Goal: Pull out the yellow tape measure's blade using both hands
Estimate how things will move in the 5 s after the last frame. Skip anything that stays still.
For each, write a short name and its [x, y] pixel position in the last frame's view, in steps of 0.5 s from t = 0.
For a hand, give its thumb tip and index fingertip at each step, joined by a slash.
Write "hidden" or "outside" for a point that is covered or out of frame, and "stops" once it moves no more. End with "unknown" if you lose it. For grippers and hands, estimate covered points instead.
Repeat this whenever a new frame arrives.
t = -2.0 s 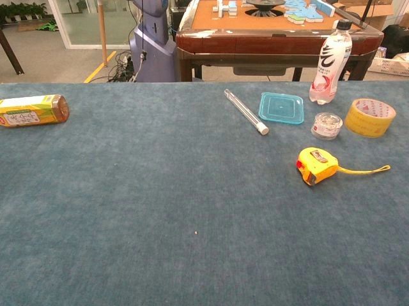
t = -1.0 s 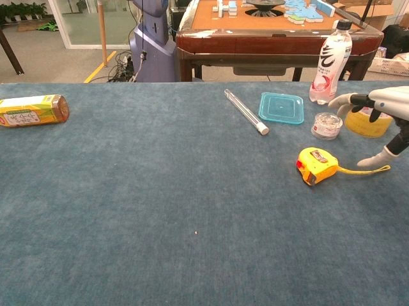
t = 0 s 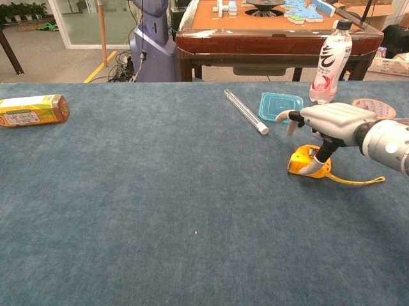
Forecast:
yellow tape measure: [315, 164] [315, 163] [316, 163] [310, 164] [261, 133] [220, 105] [201, 103] [179, 108] [170, 112] [162, 114] [164, 114]
left robot hand: outside outside outside outside outside [50, 87]/[45, 36] [108, 99]/[102, 55] [139, 101]/[123, 57] [145, 103]/[125, 59] [148, 107]/[127, 63] [147, 107]/[126, 63]
right robot hand: [300, 172]/[277, 120] [314, 172]/[295, 135] [316, 175]/[300, 144] [309, 176]/[293, 147] [262, 143]/[247, 112] [219, 115]/[210, 82] [198, 112]/[194, 79] [176, 117]/[175, 85] [163, 121]/[166, 89] [155, 123]/[159, 91] [157, 123]/[161, 91]

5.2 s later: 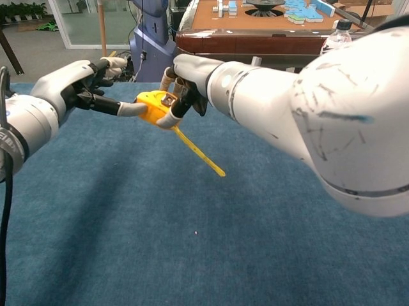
yellow tape measure: [164, 113] [168, 115] [167, 114] [167, 113] [165, 112] [163, 112] [163, 111] [162, 110] [161, 109] [160, 107] [163, 104]
left robot hand: [146, 108]/[126, 63] [141, 107]/[120, 63] [137, 105]/[115, 62] [131, 100]/[108, 58] [120, 96]/[96, 55] [110, 95]/[89, 58] [107, 97]/[94, 66] [100, 92]/[99, 78] [95, 90]/[100, 88] [92, 86]/[97, 87] [86, 84]/[91, 85]
right robot hand: [157, 122]/[162, 91] [161, 124]/[165, 93] [161, 121]/[165, 91] [163, 120]/[167, 90] [165, 120]/[169, 90] [167, 120]/[170, 91] [168, 119]/[171, 90] [168, 118]/[171, 90] [168, 118]/[172, 89] [168, 115]/[172, 87] [175, 113]/[177, 84]

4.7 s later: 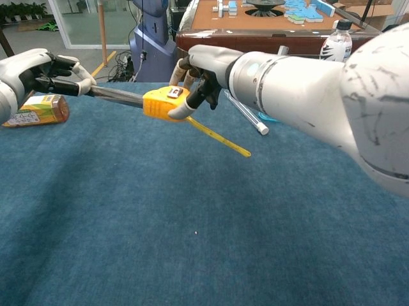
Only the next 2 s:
yellow tape measure: [160, 106] [167, 103] [181, 103] [197, 106] [212, 109]
left robot hand: [90, 84]/[95, 85] [82, 82]/[87, 84] [65, 77]/[71, 77] [53, 71]/[59, 71] [46, 65]/[53, 67]
right robot hand: [169, 114]/[173, 85] [184, 113]/[185, 84] [216, 117]/[213, 88] [252, 124]/[246, 94] [284, 131]/[275, 100]

